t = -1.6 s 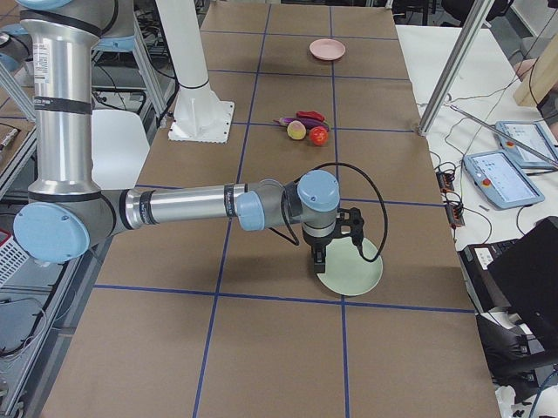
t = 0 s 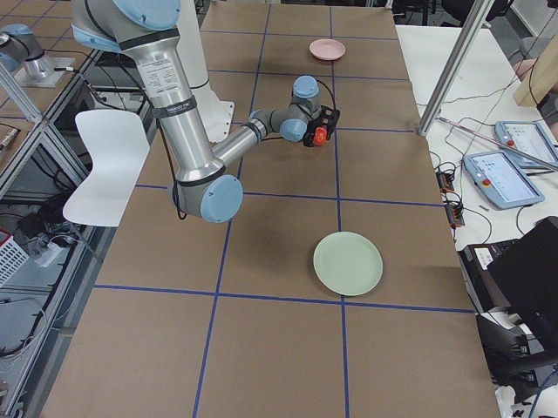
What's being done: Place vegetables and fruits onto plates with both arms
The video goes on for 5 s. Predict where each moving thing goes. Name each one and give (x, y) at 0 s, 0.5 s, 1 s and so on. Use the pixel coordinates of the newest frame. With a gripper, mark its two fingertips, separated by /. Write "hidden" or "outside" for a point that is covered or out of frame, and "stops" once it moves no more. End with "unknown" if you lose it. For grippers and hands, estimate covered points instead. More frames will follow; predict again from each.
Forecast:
red pomegranate: (318, 136) (318, 136) (318, 136) (318, 136) (325, 134) (344, 145) (360, 196) (364, 244) (354, 269) (349, 280) (347, 280)
robot's left gripper: outside/(313, 4) outside/(314, 4) outside/(314, 4) (320, 1)/(317, 7) (320, 15)/(319, 20) (319, 40)/(318, 45) (312, 72)/(309, 79) (310, 92)/(305, 101) (310, 101)/(306, 111) (309, 107)/(306, 115) (308, 110)/(304, 118)
robot's right gripper: (319, 128)/(312, 146) (322, 124)/(313, 141) (322, 126)/(313, 142) (323, 127)/(315, 142) (323, 127)/(317, 140) (349, 135)/(342, 149) (370, 185)/(366, 202) (366, 240)/(366, 259) (358, 257)/(358, 281) stops

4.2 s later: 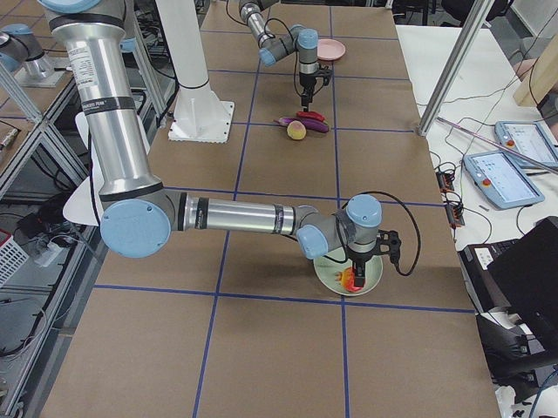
red chili pepper: (310, 116) (310, 116) (311, 115) (314, 110) (318, 105) (323, 83) (328, 55) (332, 39) (331, 41) stops
robot's left gripper: (311, 104)/(307, 113) (309, 108)/(305, 116) (307, 111)/(304, 118) (308, 113)/(305, 119) (312, 109)/(310, 112) (316, 77)/(315, 80) (323, 47)/(322, 50) (328, 36)/(327, 39) (328, 38)/(327, 43) stops
robot's right gripper: (357, 256)/(358, 282) (358, 254)/(358, 281) (358, 254)/(358, 281) (358, 256)/(358, 283) (364, 255)/(362, 282) (358, 234)/(353, 261) (341, 213)/(331, 238) (328, 181)/(316, 201) (319, 153)/(306, 171) (312, 136)/(299, 153) (301, 123)/(289, 138)

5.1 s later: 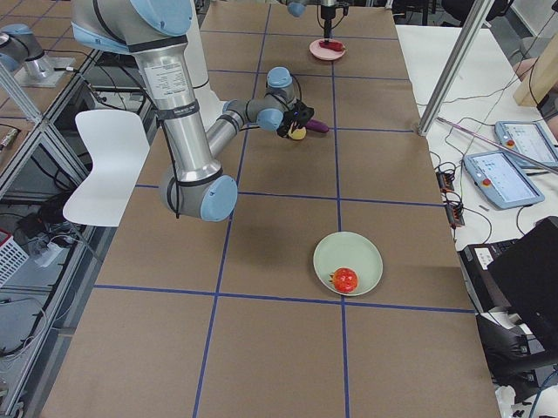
yellow-pink peach: (296, 131) (296, 131) (296, 131) (296, 131) (305, 131) (315, 135) (329, 185) (342, 235) (344, 257) (340, 265) (339, 268)
robot's left gripper: (327, 40)/(326, 47) (322, 46)/(321, 53) (319, 51)/(319, 57) (318, 51)/(318, 57) (317, 58)/(317, 64) (312, 75)/(312, 82) (297, 98)/(296, 105) (297, 114)/(295, 123) (303, 116)/(300, 127) (305, 117)/(301, 129) (304, 122)/(301, 130)
robot's right gripper: (301, 122)/(288, 137) (301, 121)/(287, 134) (301, 122)/(287, 136) (301, 123)/(287, 136) (301, 123)/(289, 134) (319, 125)/(309, 134) (342, 169)/(334, 181) (352, 228)/(346, 244) (346, 254)/(342, 271) (345, 252)/(339, 277) (353, 241)/(346, 267)

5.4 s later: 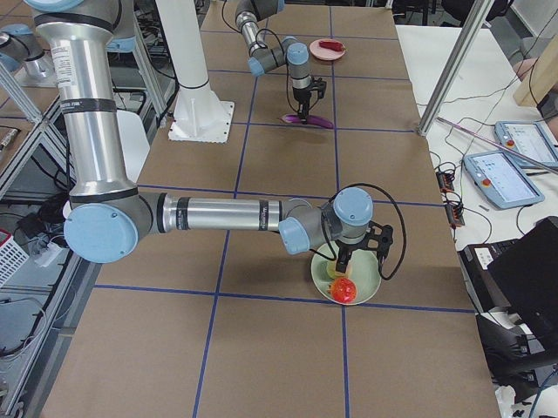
purple eggplant: (309, 120) (327, 89) (326, 63) (324, 42) stops
robot's left gripper: (308, 119)/(307, 124) (325, 90)/(324, 94) (332, 55)/(331, 59) (324, 42)/(322, 45) (323, 40)/(320, 47) (326, 35)/(322, 44) (333, 24)/(328, 33) (336, 10)/(334, 17) (338, 0)/(335, 8) outside/(329, 4) outside/(325, 6)
robot's right gripper: (349, 238)/(342, 265) (321, 254)/(316, 283) (314, 259)/(310, 289) (315, 258)/(312, 287) (315, 257)/(312, 287) (316, 256)/(313, 285) (316, 251)/(314, 280) (321, 246)/(319, 275) (329, 244)/(328, 273) (331, 238)/(332, 268) (324, 230)/(326, 258)

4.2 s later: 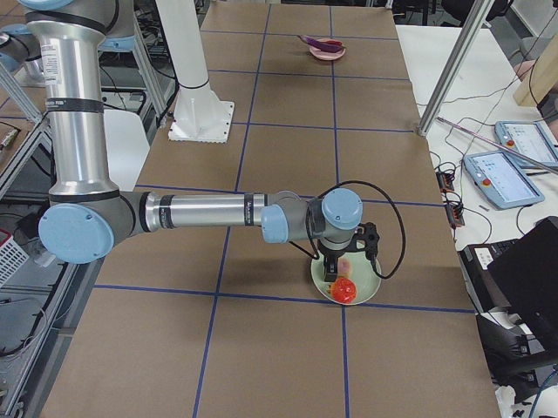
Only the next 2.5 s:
robot's right gripper: (329, 244)/(329, 274) (331, 231)/(332, 260) (319, 233)/(322, 262) (316, 240)/(318, 269) (313, 244)/(314, 274) (313, 245)/(314, 274)

